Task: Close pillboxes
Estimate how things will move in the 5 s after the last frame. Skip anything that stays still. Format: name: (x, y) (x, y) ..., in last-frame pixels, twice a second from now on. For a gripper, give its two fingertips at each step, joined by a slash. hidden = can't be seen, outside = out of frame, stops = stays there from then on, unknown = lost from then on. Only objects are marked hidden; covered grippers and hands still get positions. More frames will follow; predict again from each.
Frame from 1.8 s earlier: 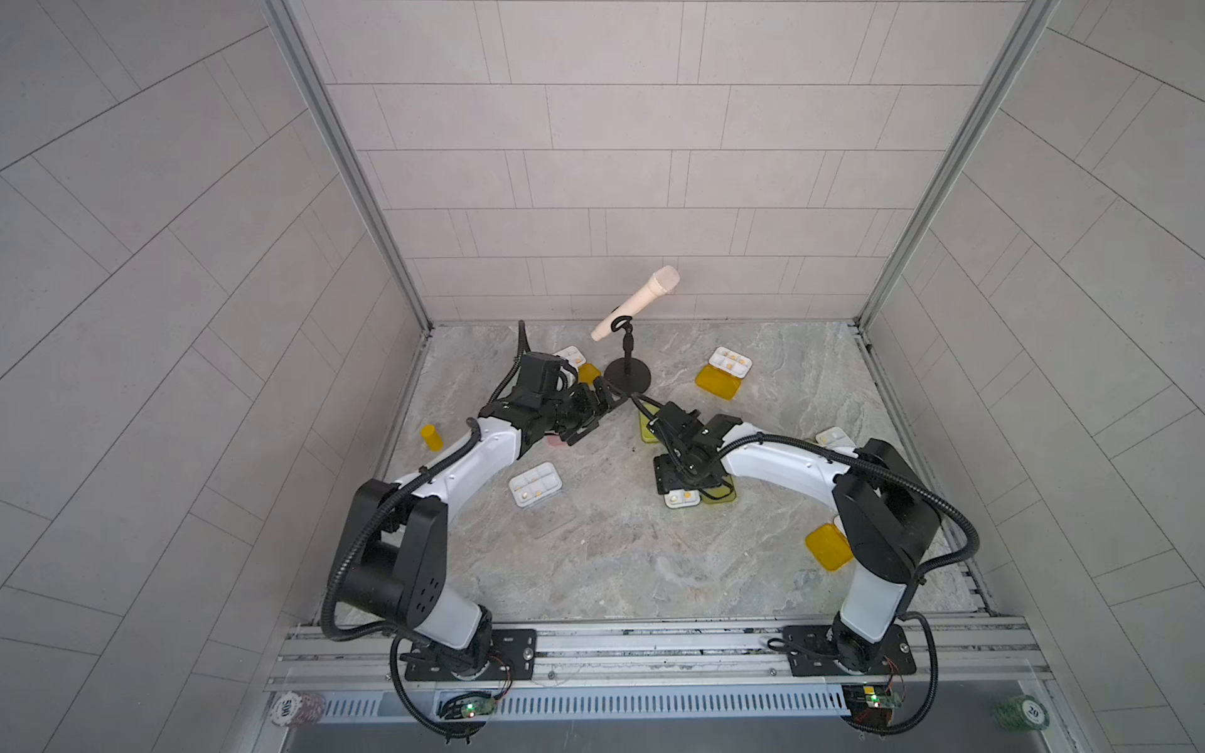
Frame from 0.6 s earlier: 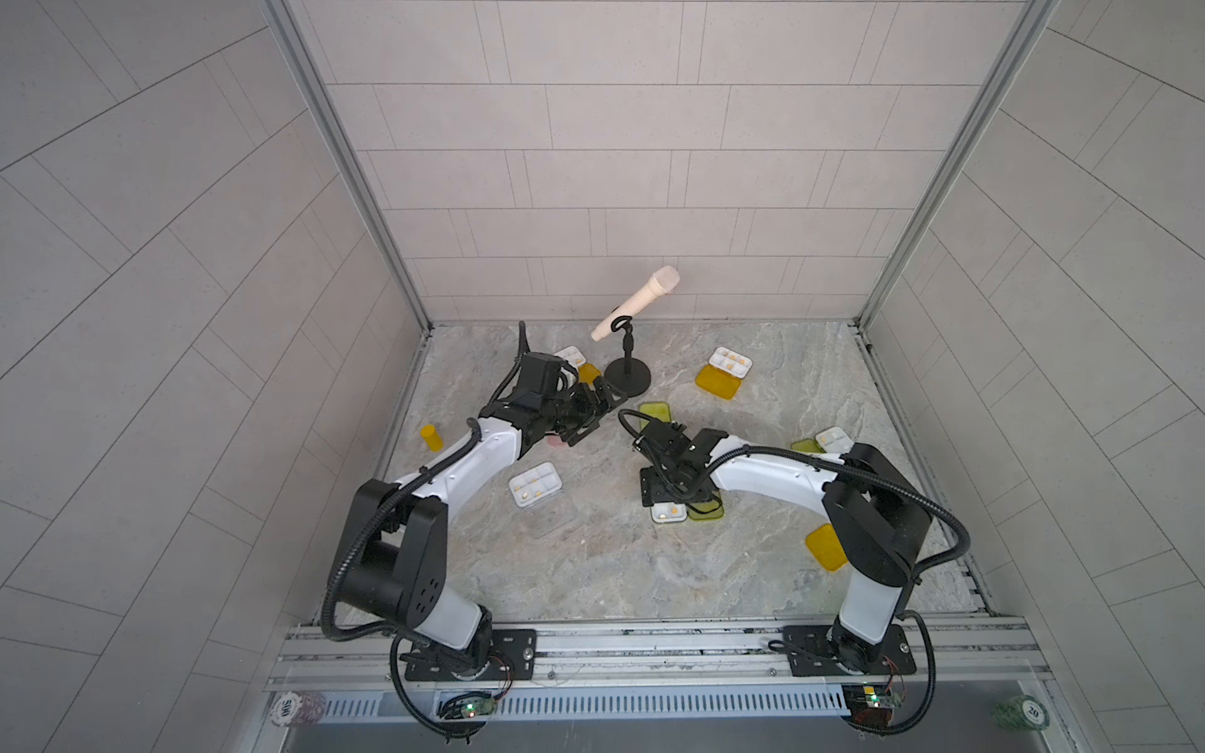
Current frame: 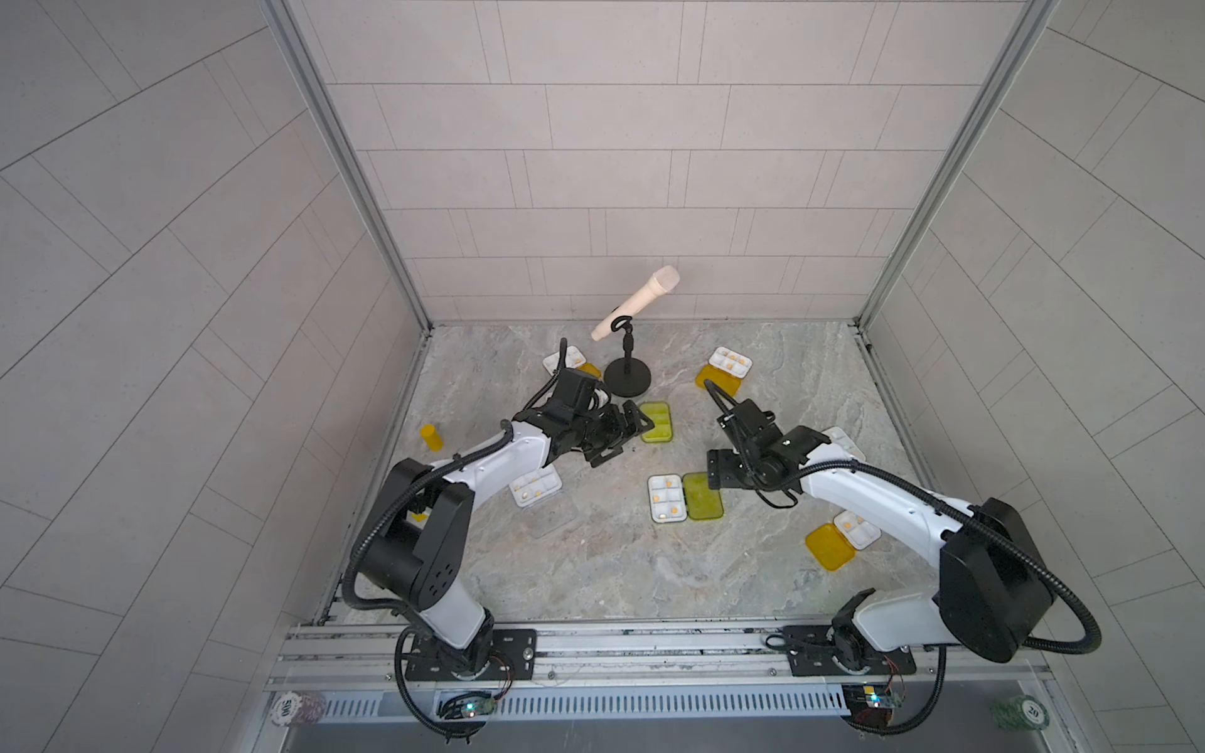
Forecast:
left gripper: (601, 463)/(651, 424) (601, 479)/(655, 446) (608, 492)/(662, 462) (613, 498)/(672, 470) (617, 497)/(675, 471) (618, 497)/(676, 471) (618, 497)/(676, 471) (618, 497)/(676, 471) (610, 492)/(671, 464) (592, 477)/(647, 442) (592, 475)/(647, 439)
right gripper: (712, 486)/(751, 484) (706, 482)/(725, 489) (699, 492)/(718, 498) (691, 488)/(719, 497) (692, 488)/(719, 498) (693, 485)/(719, 497) (691, 479)/(718, 495) (682, 475)/(710, 492) (669, 476)/(698, 490) (658, 478)/(688, 489) (658, 478)/(687, 487)

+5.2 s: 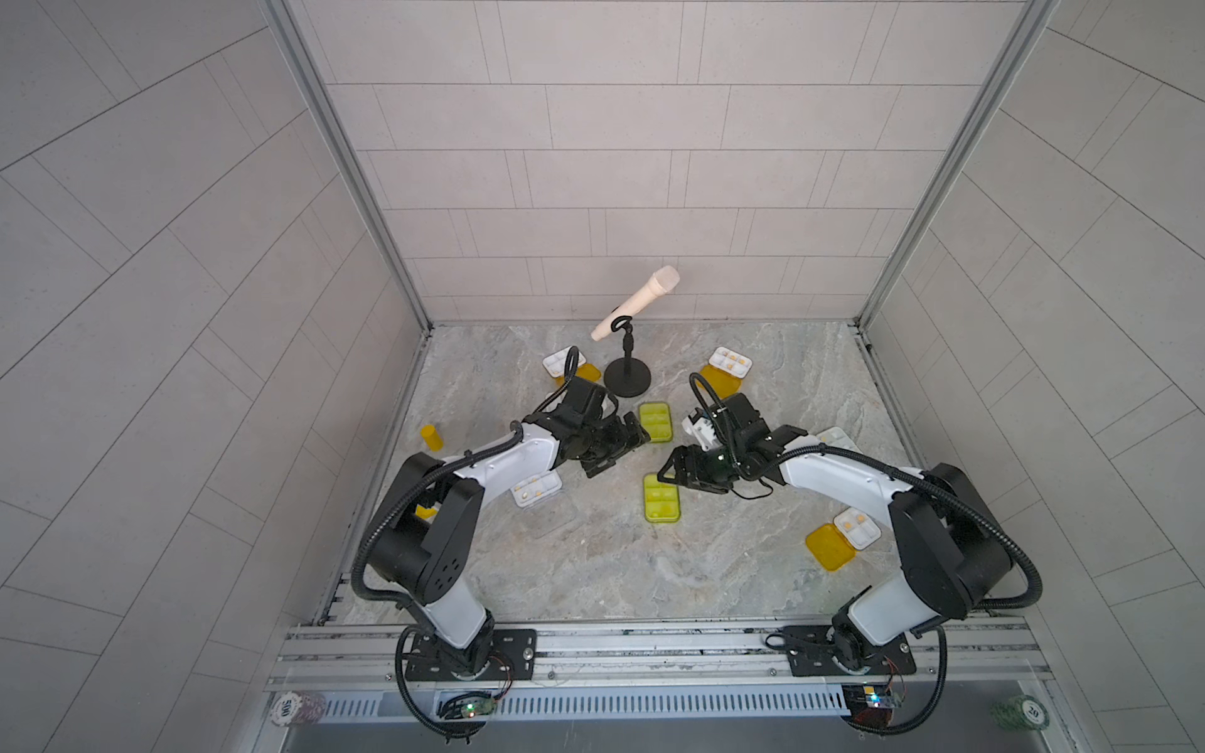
white pillbox with green lid: (661, 497) (661, 497) (661, 497) (661, 497) (661, 497) (661, 497) (677, 482) (693, 468) (694, 429) (689, 424) (687, 422)
left gripper: (593, 474)/(648, 439) (590, 472)/(643, 434) (587, 471)/(640, 431) (587, 470)/(639, 430) (582, 466)/(632, 426) (572, 459)/(619, 418) stops
right gripper: (659, 478)/(687, 486) (662, 495)/(695, 492) (664, 507)/(700, 498) (661, 510)/(697, 500) (653, 511)/(691, 500) (636, 508)/(682, 499) (655, 492)/(698, 484) (674, 476)/(714, 470) (675, 436)/(714, 432) (670, 431)/(710, 427) (668, 428)/(707, 424)

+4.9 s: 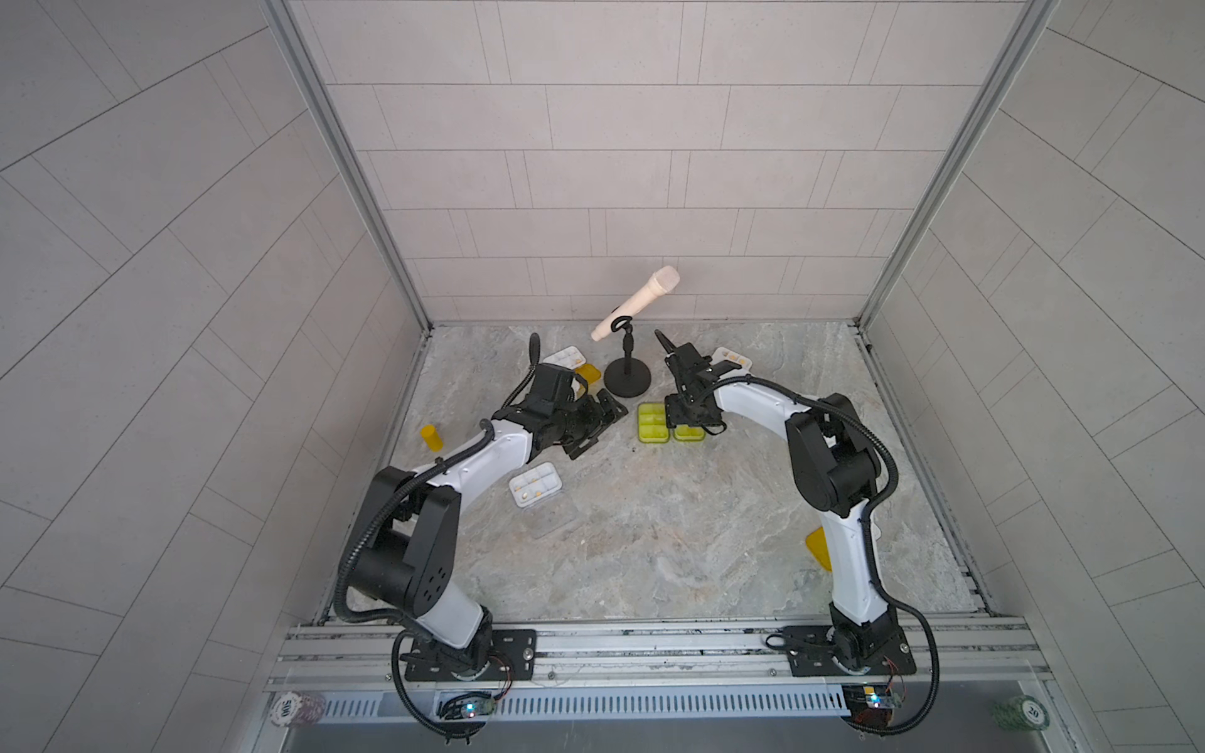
right gripper: (668, 427)/(708, 424) (666, 429)/(706, 425) (674, 418)/(710, 418) (678, 413)/(710, 414) (675, 410)/(707, 413) (681, 410)/(713, 416) (746, 420)/(781, 442) (811, 430)/(848, 468) (838, 431)/(875, 476) (827, 419)/(862, 463) (806, 401)/(840, 439)

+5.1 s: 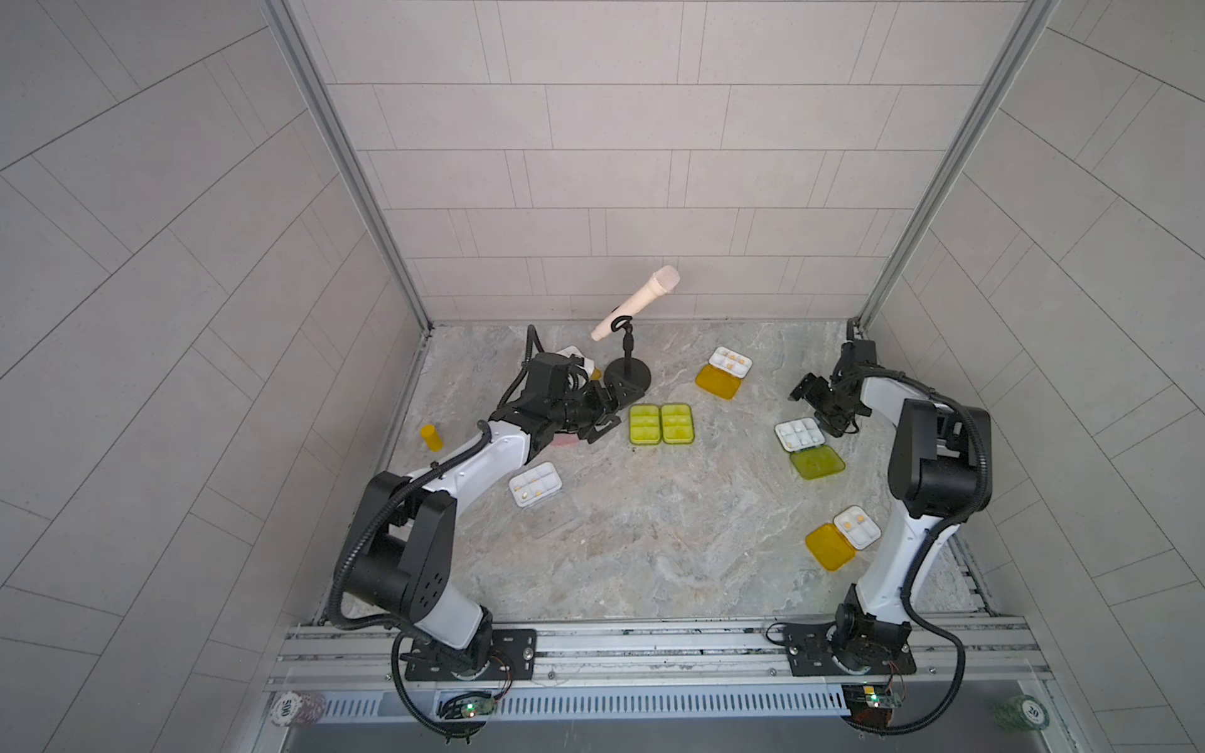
right gripper: (793, 395)/(827, 431) (769, 409)/(807, 436) (752, 423)/(794, 441) (763, 437)/(808, 446) (767, 448)/(811, 454) (764, 453)/(807, 460) stops

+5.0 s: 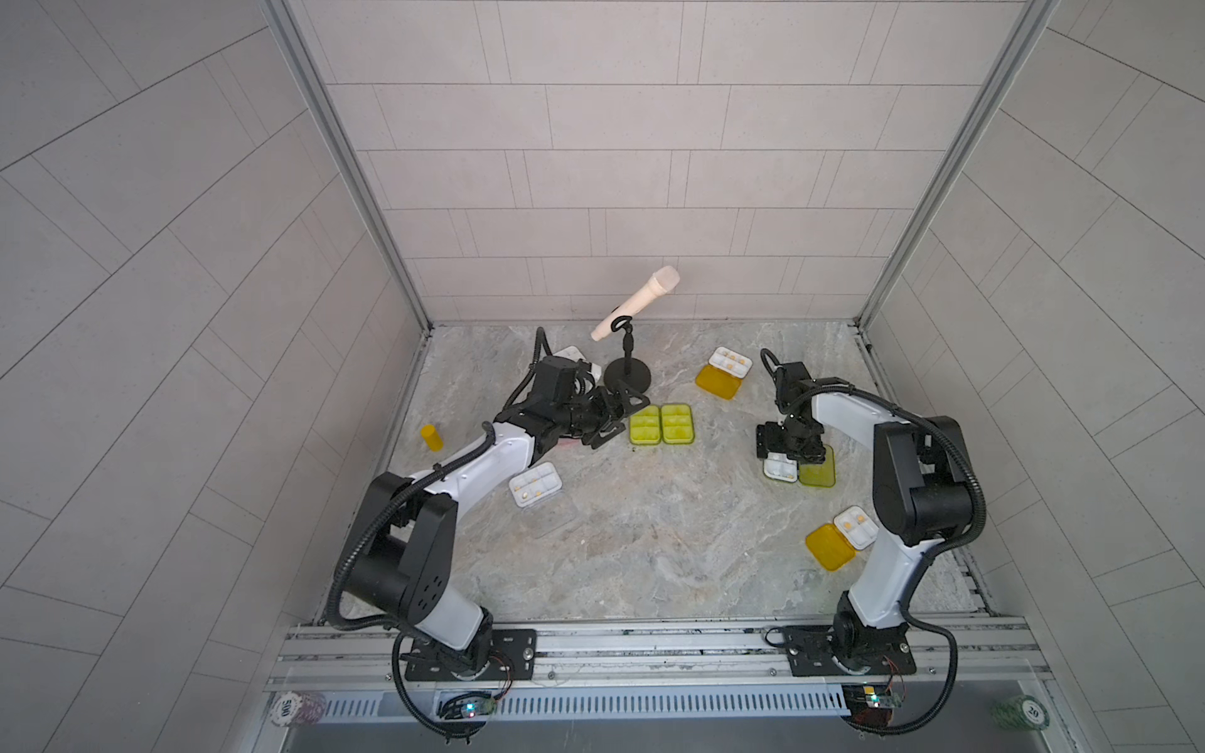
white pillbox with green lid: (798, 461) (798, 461) (798, 461) (798, 461) (798, 461) (798, 461) (798, 461) (799, 461) (799, 462) (783, 465) (737, 475)
left gripper: (597, 448)/(648, 403) (597, 448)/(648, 403) (597, 448)/(648, 403) (597, 448)/(648, 403) (597, 448)/(648, 403) (597, 448)/(648, 403) (597, 448)/(648, 403) (597, 448)/(648, 403) (597, 448)/(648, 403) (593, 448)/(643, 402) (575, 446)/(621, 401)
right gripper: (759, 456)/(802, 461) (760, 456)/(802, 461) (760, 456)/(802, 461) (755, 456)/(800, 461) (754, 456)/(800, 461) (760, 455)/(804, 462) (759, 456)/(802, 463) (760, 457)/(803, 464) (759, 458)/(802, 465) (744, 463)/(787, 467) (699, 485)/(740, 479)

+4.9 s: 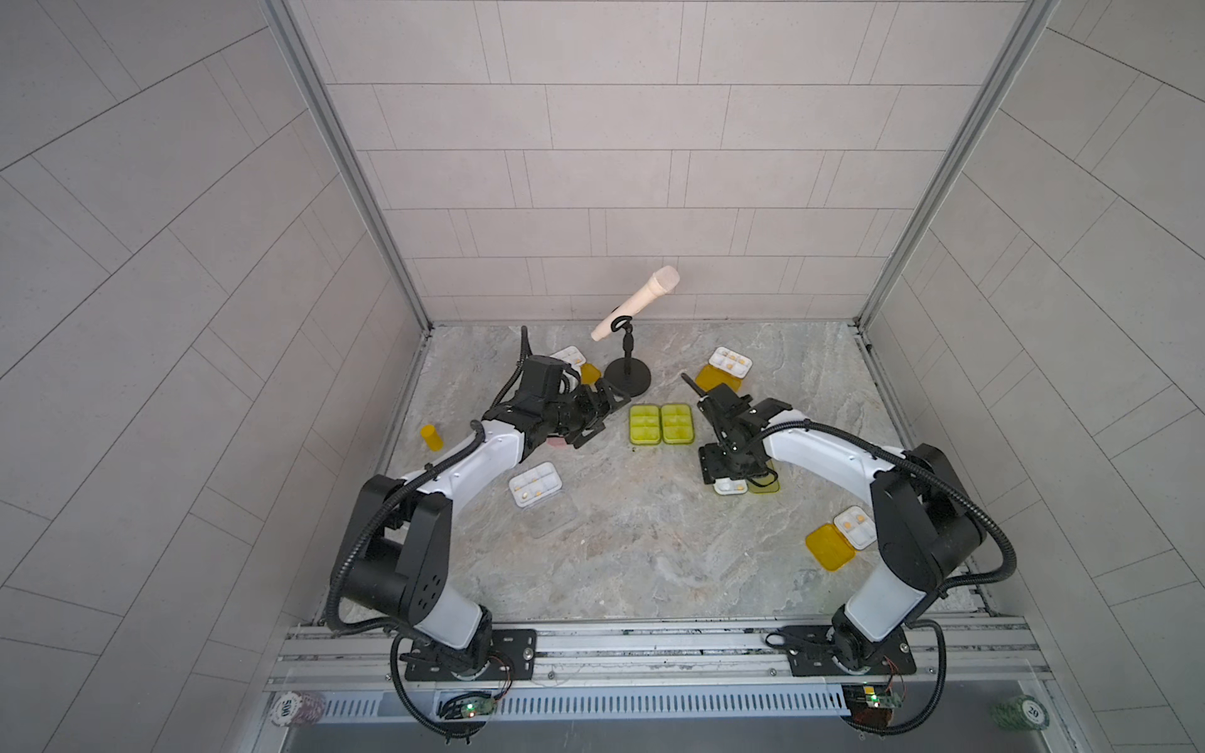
white pillbox with green lid: (746, 471) (701, 492) (695, 497) (693, 495) (693, 495) (693, 495) (693, 495) (693, 495) (691, 495) (682, 497) (676, 499)
left gripper: (578, 446)/(623, 401) (563, 448)/(612, 401) (561, 448)/(610, 401) (571, 450)/(618, 404) (604, 470)/(657, 430) (621, 490)/(679, 459) (628, 504)/(688, 475) (632, 505)/(691, 477) (630, 501)/(688, 470) (601, 466)/(653, 424) (593, 461)/(644, 416)
right gripper: (708, 480)/(749, 474) (663, 507)/(705, 496) (654, 510)/(697, 500) (660, 504)/(706, 498) (719, 483)/(756, 482) (709, 486)/(733, 494) (697, 486)/(726, 498) (696, 483)/(725, 496) (692, 477)/(722, 491) (677, 477)/(708, 488) (657, 480)/(687, 488)

